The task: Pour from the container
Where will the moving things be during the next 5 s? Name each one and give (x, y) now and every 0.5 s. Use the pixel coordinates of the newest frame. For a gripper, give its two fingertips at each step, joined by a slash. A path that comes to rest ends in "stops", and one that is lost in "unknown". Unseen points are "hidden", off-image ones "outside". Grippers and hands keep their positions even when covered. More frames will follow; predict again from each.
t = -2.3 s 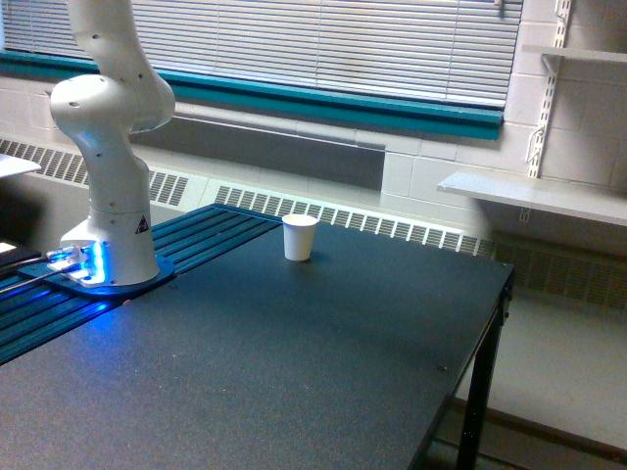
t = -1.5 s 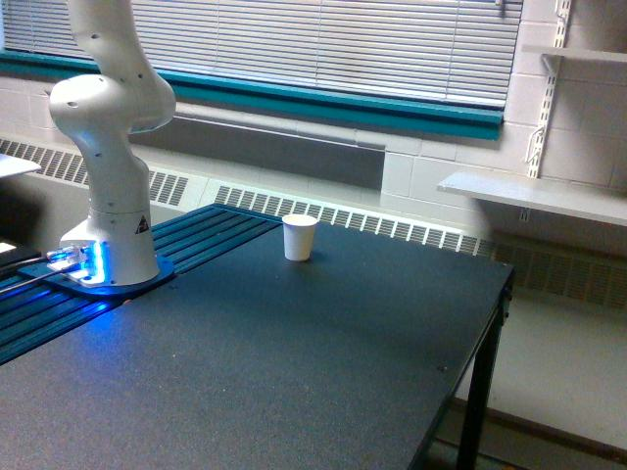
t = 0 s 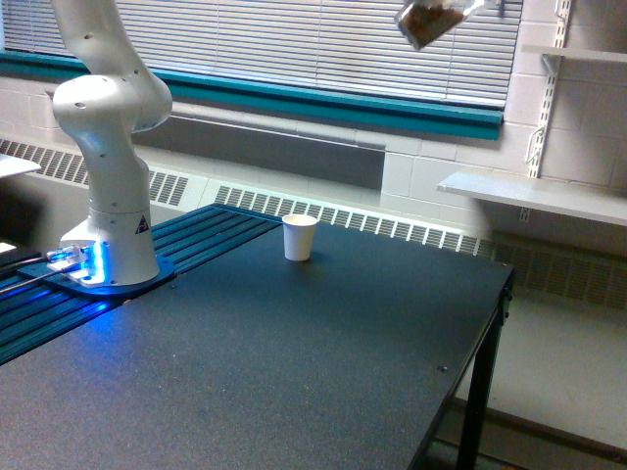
clear plastic cup: (443, 9) (429, 41) (421, 60) (407, 79) (391, 98) (381, 109) (367, 114) (348, 127) (330, 141) (318, 145) (305, 150)
brown almonds: (428, 23) (411, 60) (403, 80) (391, 97) (376, 114) (366, 124) (353, 128) (335, 141) (318, 154) (305, 158) (292, 162)
gripper: (440, 3)/(440, 5) (422, 46)/(422, 47) (416, 68)/(415, 69) (403, 82)/(403, 83) (386, 104)/(385, 105) (377, 114)/(376, 115) (367, 115)/(366, 116) (344, 130)/(343, 131) (328, 145)/(327, 145) (316, 149)/(315, 149) (303, 153)/(302, 153)

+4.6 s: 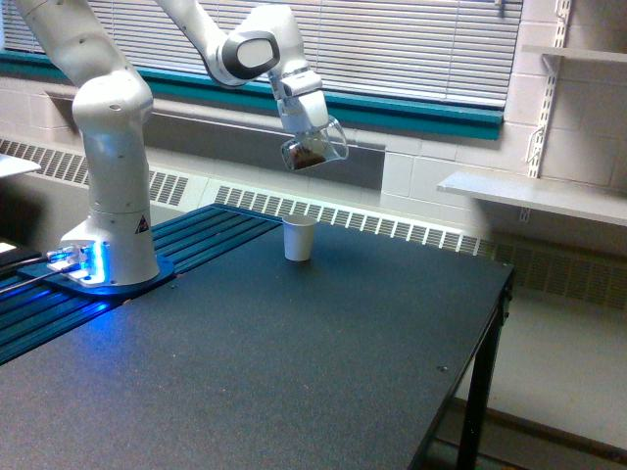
clear plastic cup: (315, 145) (303, 151) (295, 153) (287, 156) (282, 160) (279, 163) (273, 166) (271, 170) (270, 174) (266, 178) (266, 183)
brown almonds: (303, 159) (289, 163) (281, 165) (274, 168) (269, 171) (266, 173) (263, 176) (262, 180) (261, 184) (259, 187) (260, 192)
gripper: (314, 149)/(313, 149) (301, 154)/(299, 154) (291, 159)/(290, 159) (286, 160)/(286, 159) (280, 164)/(279, 164) (280, 166)/(279, 165) (274, 169)/(274, 168) (268, 174)/(268, 173) (270, 177)/(270, 176) (266, 181)/(266, 179) (267, 185)/(267, 184)

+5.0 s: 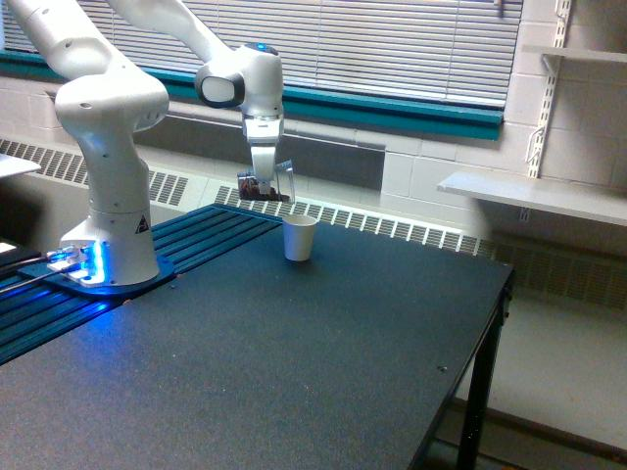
clear plastic cup: (266, 183) (265, 186) (262, 189) (261, 193) (260, 196) (260, 198) (259, 200) (262, 199) (267, 198) (270, 198) (272, 199)
brown almonds: (260, 192) (259, 196) (257, 199) (258, 202) (258, 206) (261, 211) (270, 225) (280, 236) (286, 242) (292, 248) (296, 253)
gripper: (267, 185)/(267, 184) (265, 189)/(265, 187) (261, 191)/(261, 189) (261, 194)/(261, 193) (259, 199)/(259, 197) (259, 200)/(259, 199) (258, 202)/(258, 201) (260, 201)/(260, 200) (266, 200)/(266, 198) (269, 200)/(269, 199) (271, 201)/(271, 199)

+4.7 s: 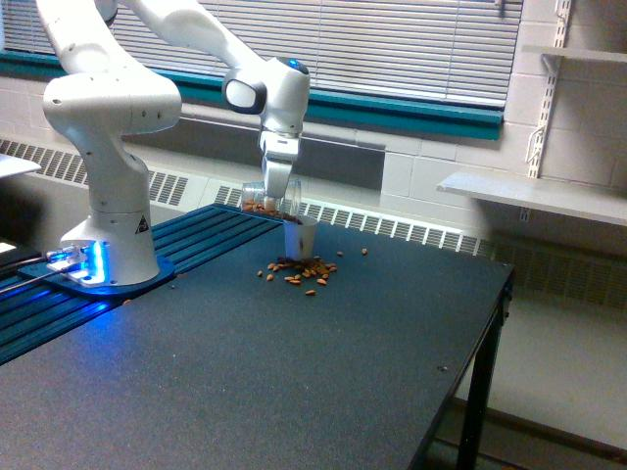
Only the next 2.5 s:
brown almonds: (294, 251) (297, 255) (300, 259) (302, 263) stops

